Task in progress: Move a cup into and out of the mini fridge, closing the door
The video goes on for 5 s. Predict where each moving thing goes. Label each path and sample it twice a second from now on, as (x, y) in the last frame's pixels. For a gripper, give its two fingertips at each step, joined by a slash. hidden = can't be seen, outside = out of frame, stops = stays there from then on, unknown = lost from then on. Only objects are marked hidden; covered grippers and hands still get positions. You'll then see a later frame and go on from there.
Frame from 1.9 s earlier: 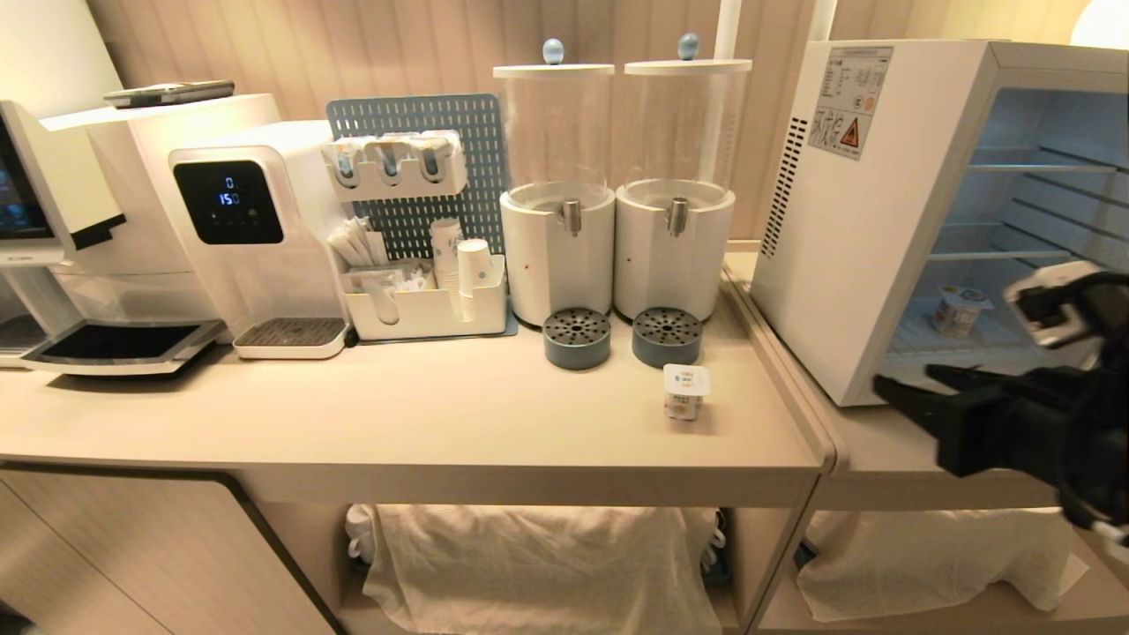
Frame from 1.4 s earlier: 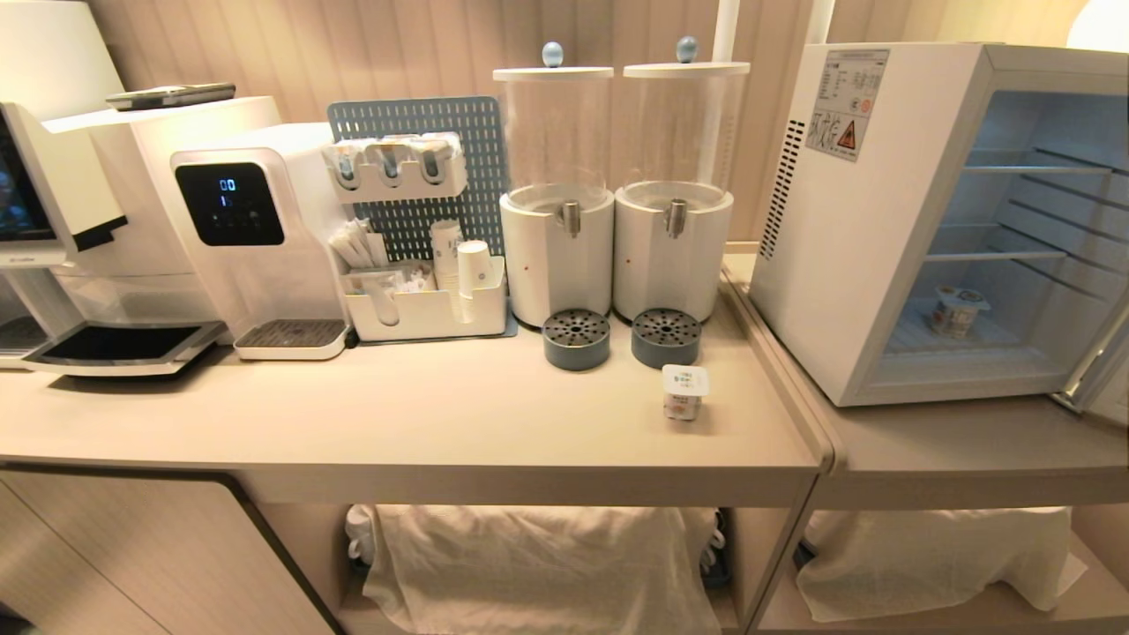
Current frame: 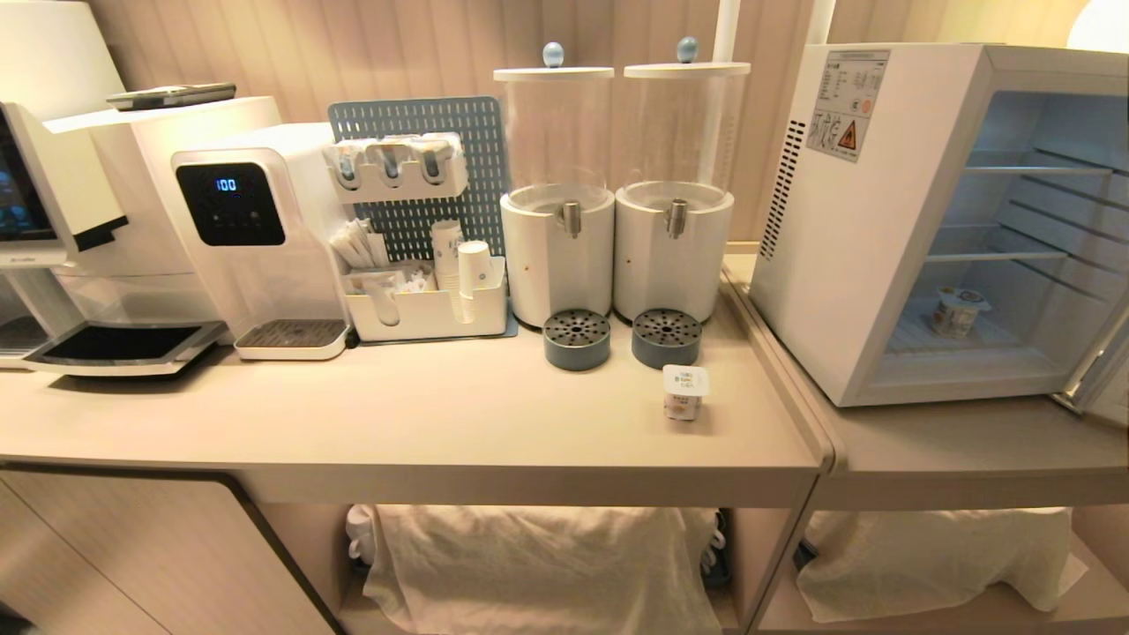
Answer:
yogurt cup with orange-printed lid: (958, 312) (918, 311) (863, 310) (811, 310) (800, 319) (806, 328) stops
robot's right gripper: outside outside outside outside outside outside outside outside (1023, 417)/(1026, 417) (834, 398)/(836, 397) (807, 363)/(809, 363)

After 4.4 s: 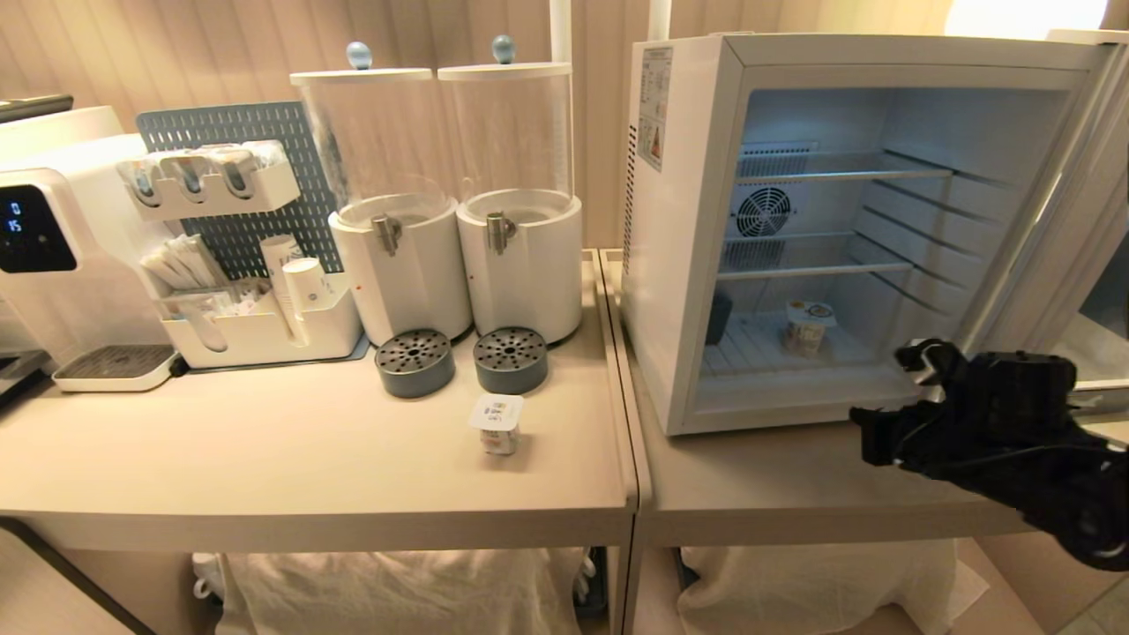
yogurt cup with orange-printed lid: (806, 328) (806, 328) (806, 328) (806, 328) (806, 328) (805, 327) (800, 325) (812, 328) (832, 327) (857, 335) (972, 340)
robot's right gripper: (852, 413)/(853, 412) (811, 367)/(812, 367) (785, 356)/(814, 352) (769, 345)/(815, 341) (763, 342)/(816, 336) (761, 336)/(815, 331) (774, 335)/(805, 332) (782, 336)/(810, 335) (803, 333)/(830, 331) (811, 344)/(839, 341) (847, 351)/(879, 347)

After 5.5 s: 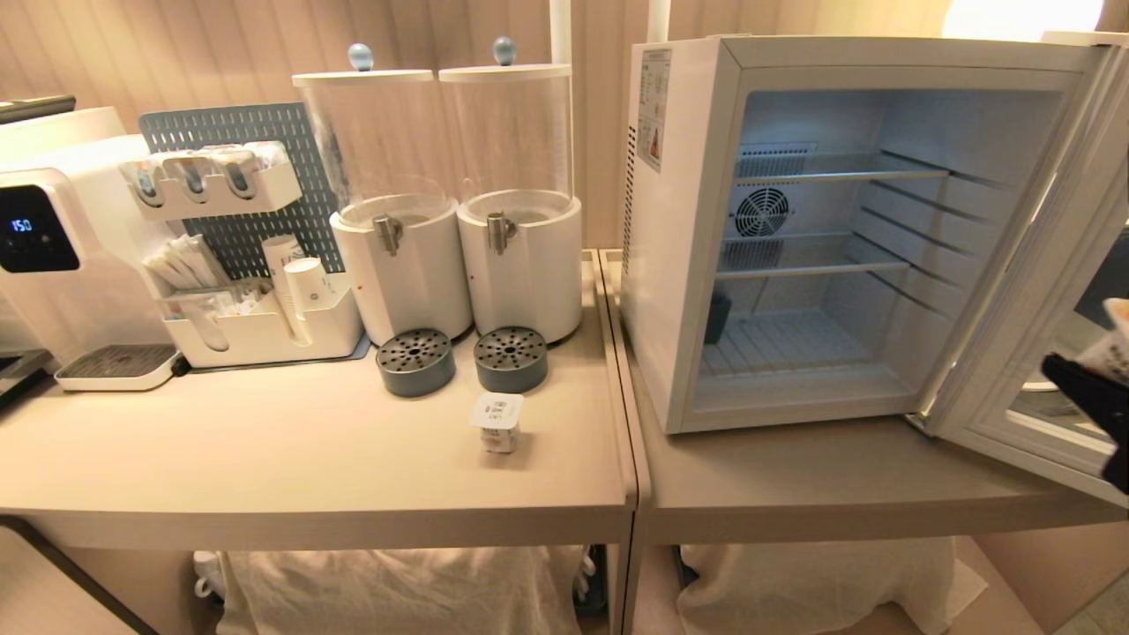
robot's right gripper: (1044, 364)/(1092, 359) outside stops

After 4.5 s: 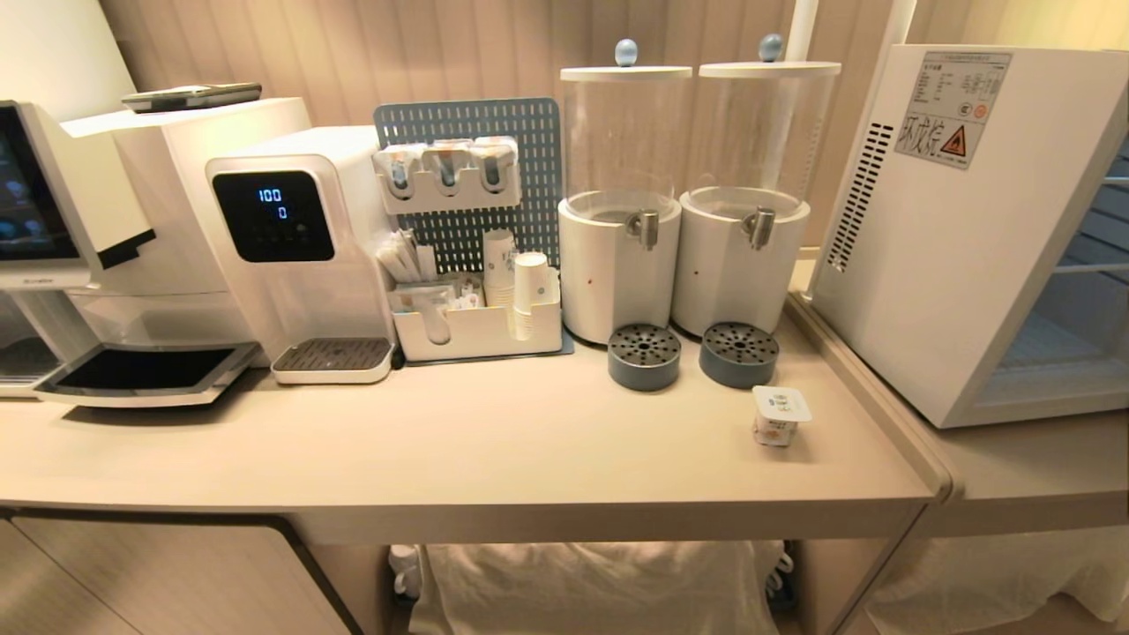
yogurt cup with orange-printed lid: hidden hidden (1083, 369) (859, 401) (776, 423) (696, 395) (643, 418) (649, 421) (653, 415) stops
robot's right gripper: outside outside (1120, 394)/outside (788, 415)/(811, 403) (732, 440)/(754, 426) (655, 402)/(678, 389) (612, 437)/(633, 422) (628, 444)/(649, 431) (635, 437)/(655, 426) (634, 440)/(660, 427) (633, 445)/(667, 426)

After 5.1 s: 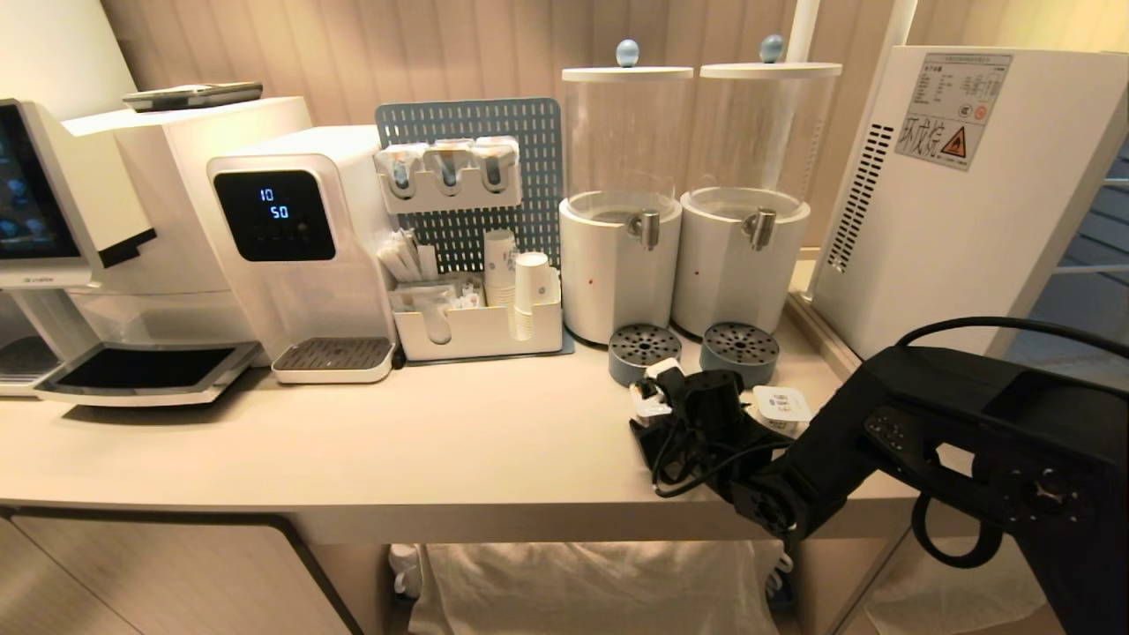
yogurt cup with orange-printed lid: (656, 409) (656, 409) (656, 409) (656, 409) (656, 409) (656, 409) (656, 409) (656, 409) (655, 410) (653, 411) (595, 413)
robot's right gripper: (635, 447)/(671, 428) (656, 460)/(704, 434) (711, 439)/(725, 431) (735, 426)/(736, 425) (1067, 395)/(1070, 394) outside stops

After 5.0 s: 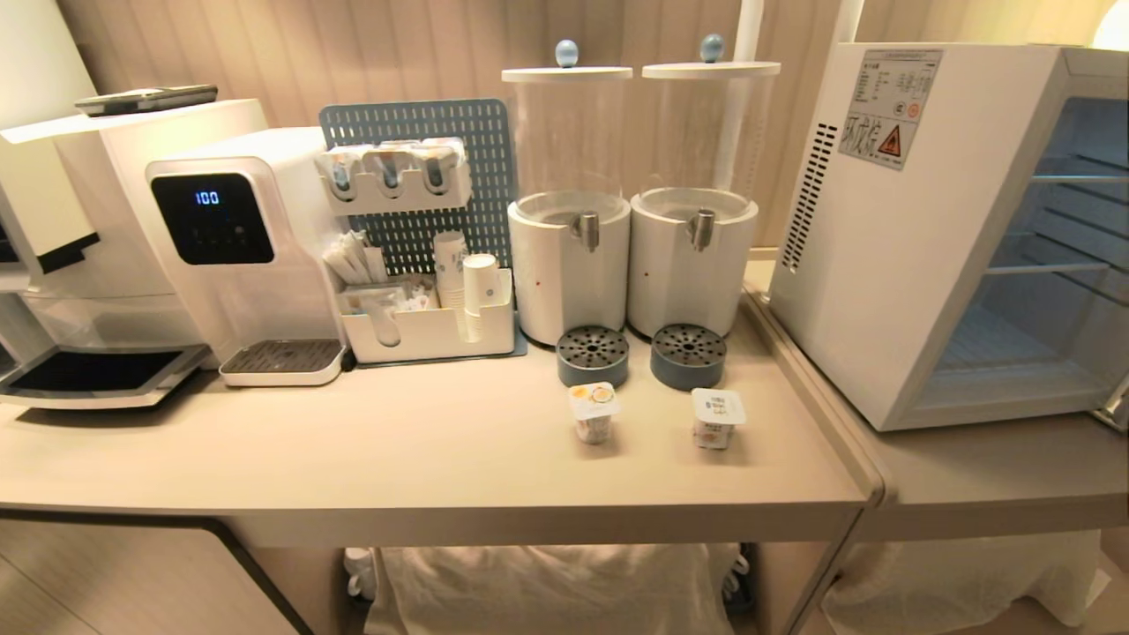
yogurt cup with orange-printed lid: (595, 413) (520, 414) (446, 416) (372, 419) (298, 423) (226, 426) (163, 426) (129, 422) stops

